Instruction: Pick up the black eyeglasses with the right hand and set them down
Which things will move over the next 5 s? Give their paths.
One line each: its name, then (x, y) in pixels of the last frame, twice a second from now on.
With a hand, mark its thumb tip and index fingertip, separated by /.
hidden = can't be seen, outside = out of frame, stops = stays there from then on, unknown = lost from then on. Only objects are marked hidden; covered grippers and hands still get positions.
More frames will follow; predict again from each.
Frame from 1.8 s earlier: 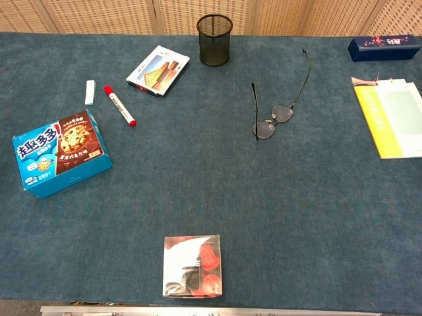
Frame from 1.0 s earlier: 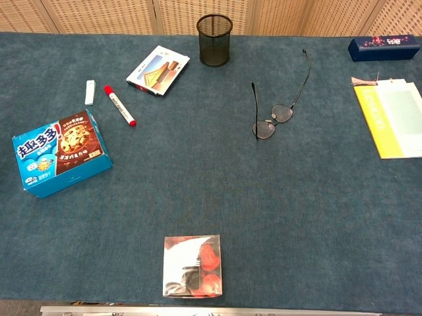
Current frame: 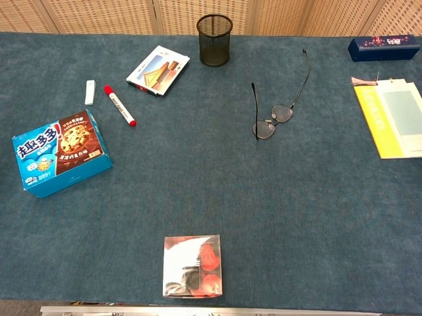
right robot hand: outside outside (389, 31)/(384, 0) (368, 33)/(362, 0) (360, 34)/(354, 0) (352, 34)/(344, 0) (346, 35)/(336, 0) (341, 35)/(329, 0) (335, 38)/(322, 0) (326, 40)/(312, 0) (314, 42)/(300, 0)

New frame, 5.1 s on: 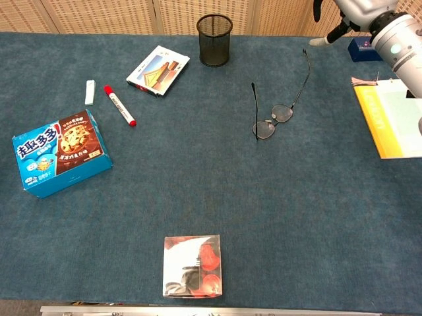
black eyeglasses: (278, 110) (278, 110) (276, 110) (275, 111) (274, 112) (272, 113) (272, 115) stops
right robot hand: (311, 43)/(297, 0) (303, 47)/(289, 1) (295, 51)/(281, 5) (286, 59)/(270, 14) (276, 67)/(258, 24) (270, 78)/(251, 36) (268, 88)/(247, 47) (265, 94)/(243, 56) (262, 101)/(239, 65) (261, 107)/(237, 72) (264, 102)/(242, 65)

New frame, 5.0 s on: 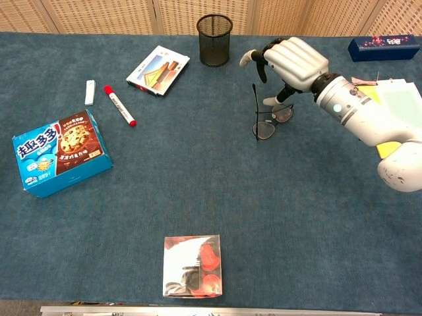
right robot hand: (264, 101)/(242, 65) (274, 93)/(250, 53) (268, 98)/(245, 63) (266, 100)/(243, 72) (265, 105)/(243, 80) (266, 112)/(244, 88) (267, 118)/(245, 96) (268, 123)/(245, 102) (269, 127)/(246, 107) (274, 106)/(252, 82) (275, 65)/(254, 32)

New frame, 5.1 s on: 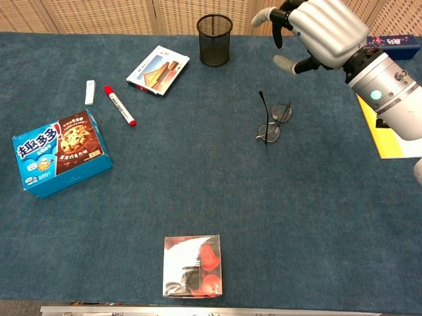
right robot hand: (276, 59)/(254, 24) (259, 66)/(230, 14) (245, 86)/(214, 41) (249, 97)/(216, 56) (258, 99)/(228, 61) (269, 99)/(239, 62) (276, 99)/(248, 63) (277, 99)/(249, 65) (278, 103)/(251, 70) (276, 99)/(249, 63) (277, 89)/(253, 62)

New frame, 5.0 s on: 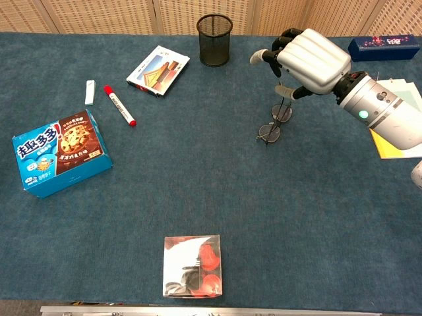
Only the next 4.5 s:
black eyeglasses: (276, 120) (276, 120) (276, 120) (276, 123) (276, 128) (278, 130) stops
right robot hand: (277, 89)/(253, 62) (273, 90)/(249, 67) (276, 97)/(252, 75) (277, 103)/(253, 83) (279, 112)/(255, 93) (281, 118)/(257, 100) (283, 120)/(260, 104) (298, 91)/(274, 66) (377, 58)/(360, 12) outside

